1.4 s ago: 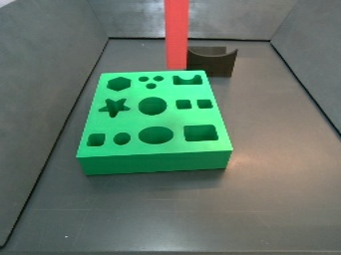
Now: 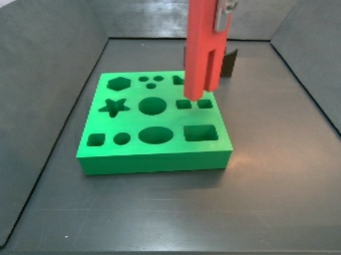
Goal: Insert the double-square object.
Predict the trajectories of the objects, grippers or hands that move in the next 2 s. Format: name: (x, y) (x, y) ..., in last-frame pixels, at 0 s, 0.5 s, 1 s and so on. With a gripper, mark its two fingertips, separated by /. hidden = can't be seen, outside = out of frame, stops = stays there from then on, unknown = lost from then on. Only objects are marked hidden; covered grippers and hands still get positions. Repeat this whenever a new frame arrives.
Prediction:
red double-square peg: (206, 40) (201, 54) (203, 66) (198, 78) (191, 90)
green shape-hole board: (154, 122) (154, 122) (154, 122) (150, 123) (144, 124)
gripper: (221, 28)/(200, 22) (211, 45)/(198, 37) (209, 55)/(203, 45) (203, 69)/(201, 58) (192, 83)/(191, 71)

